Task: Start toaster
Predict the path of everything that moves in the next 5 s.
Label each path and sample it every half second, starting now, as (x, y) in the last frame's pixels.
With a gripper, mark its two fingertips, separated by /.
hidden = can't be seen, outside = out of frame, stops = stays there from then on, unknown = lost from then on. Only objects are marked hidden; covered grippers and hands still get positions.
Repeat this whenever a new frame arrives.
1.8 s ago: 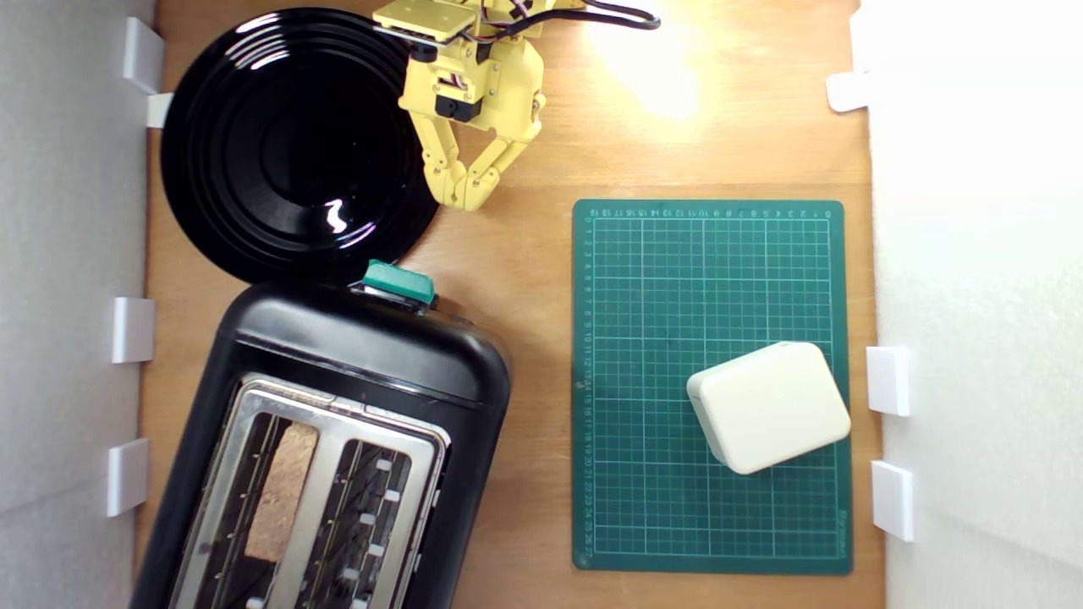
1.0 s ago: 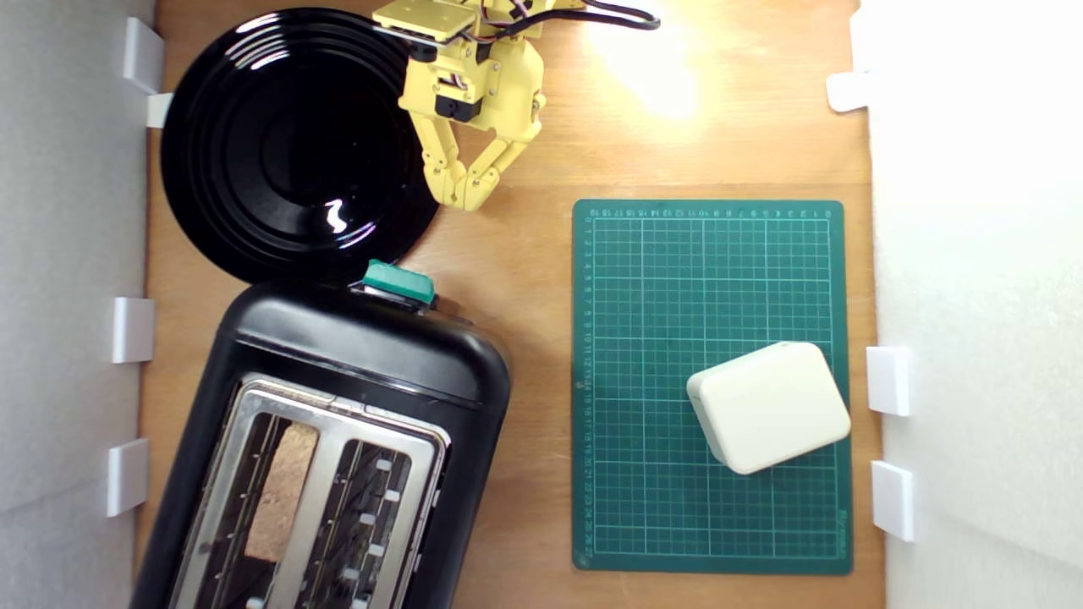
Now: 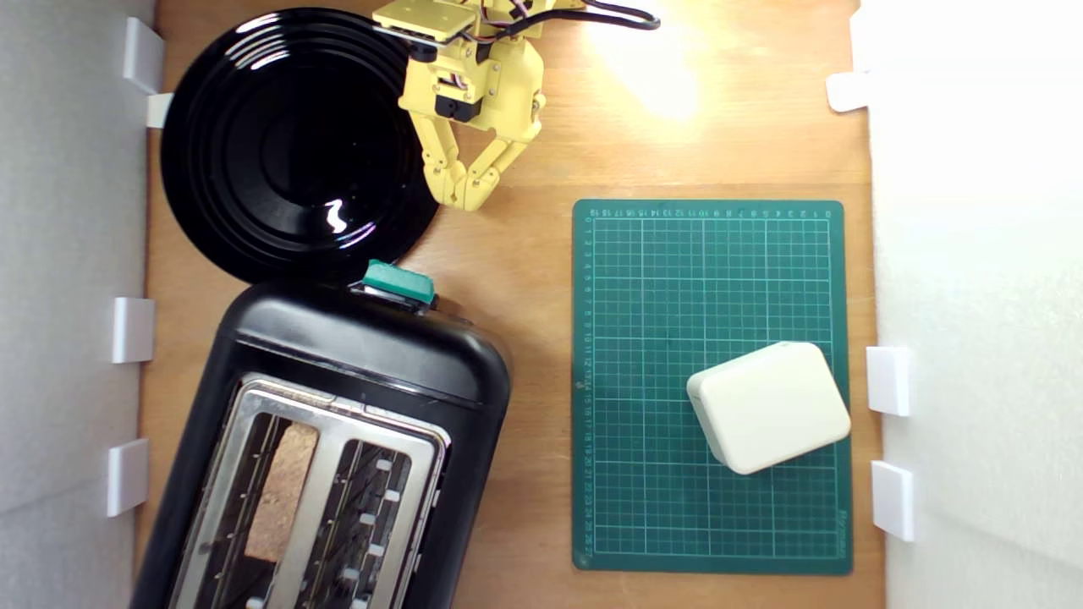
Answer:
brown toast slice: (281, 492) (281, 492) (281, 492) (281, 492) (281, 492) (282, 492) (287, 486) (295, 479) (301, 475) (308, 471) hidden
yellow robot gripper: (450, 203)/(464, 208) (450, 200)/(464, 203) (420, 228)/(434, 232) (391, 255)/(404, 261) (395, 274)/(409, 280) (397, 291)/(411, 296) (393, 298)/(406, 303) (390, 295)/(404, 300) (393, 294)/(406, 299) stops

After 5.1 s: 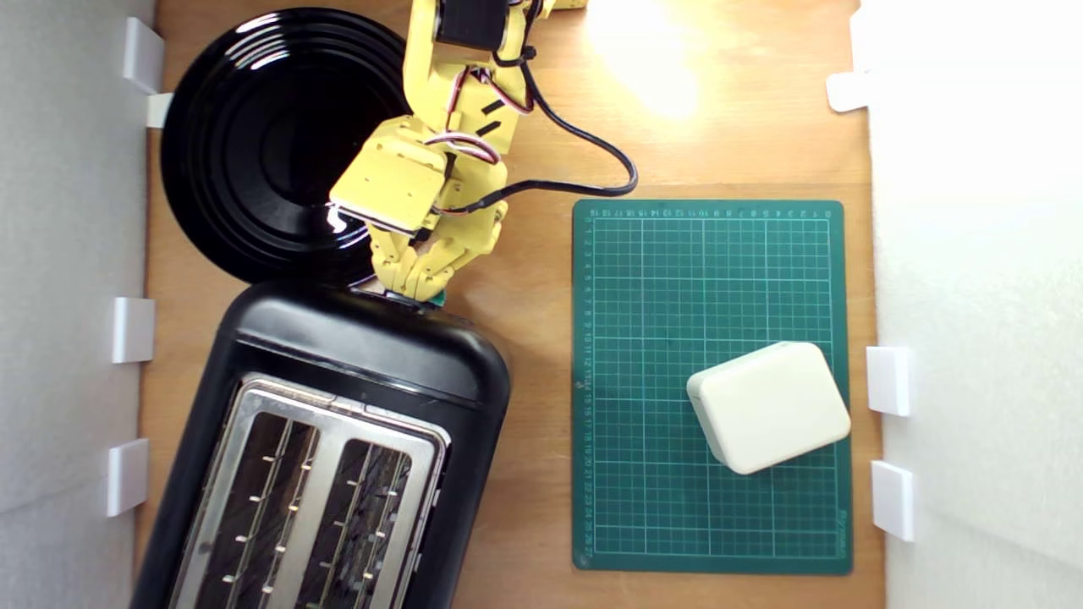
yellow robot gripper: (399, 294)/(411, 299) (401, 294)/(413, 299) (401, 295)/(413, 299) (401, 296)/(413, 299) (400, 282)/(412, 286) (398, 260)/(410, 264) (386, 237)/(399, 242) (399, 183)/(415, 188) (421, 134)/(437, 139) (450, 177)/(463, 181) (462, 210)/(474, 215)

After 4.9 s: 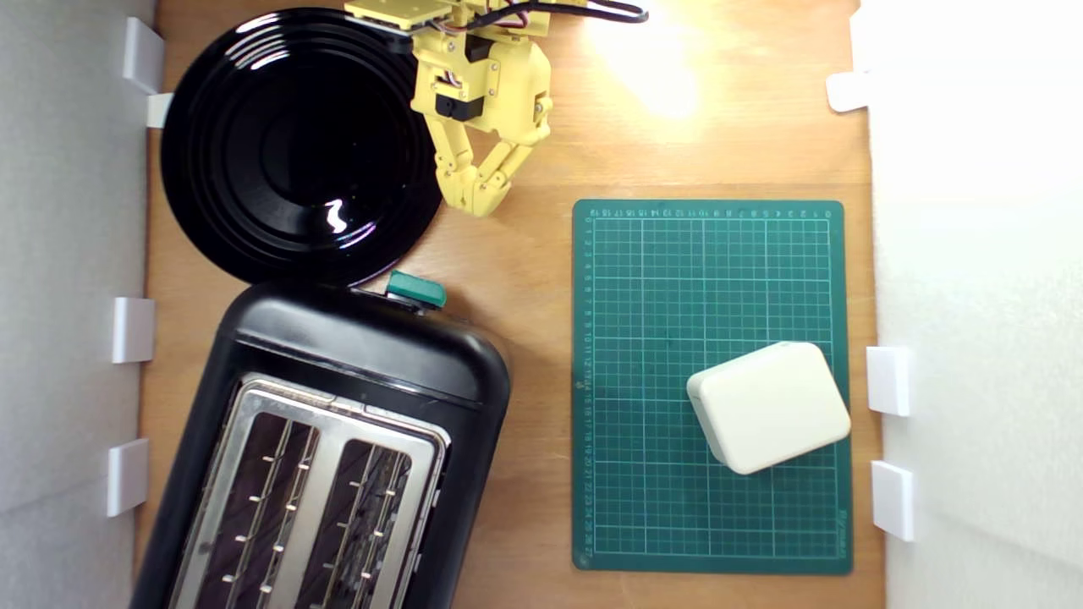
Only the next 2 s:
yellow robot gripper: (462, 210)/(474, 215) (462, 211)/(474, 215) (501, 209)/(512, 212) (518, 207)/(529, 210) (520, 206)/(530, 210)

